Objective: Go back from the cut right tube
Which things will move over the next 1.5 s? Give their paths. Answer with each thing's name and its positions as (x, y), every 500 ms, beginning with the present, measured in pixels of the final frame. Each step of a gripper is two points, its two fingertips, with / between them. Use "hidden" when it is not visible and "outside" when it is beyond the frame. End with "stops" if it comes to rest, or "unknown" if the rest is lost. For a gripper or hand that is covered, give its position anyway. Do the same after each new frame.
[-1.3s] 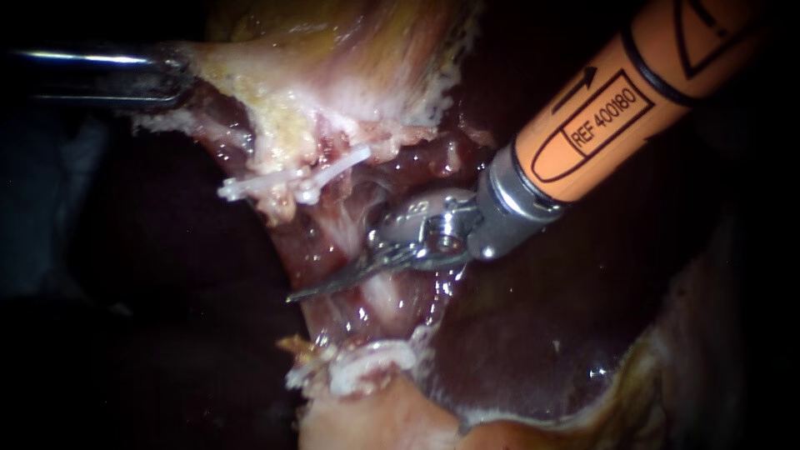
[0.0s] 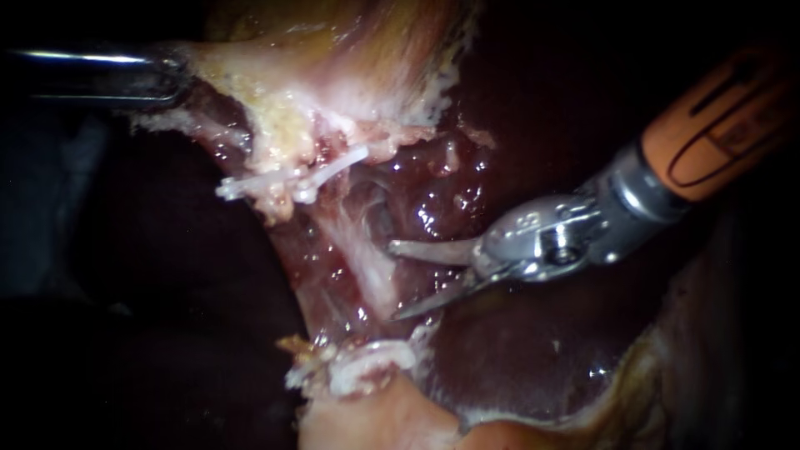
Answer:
yellowish gallbladder with clipped tubes: (325, 77) (333, 77) (344, 79) (362, 85)
left gripper: (196, 61)/(191, 90) (211, 63)/(206, 91) (232, 68)/(228, 96) (272, 85)/(268, 114)
right gripper: (390, 246)/(394, 316) (443, 234)/(449, 307) (485, 225)/(493, 300) (488, 224)/(495, 297)

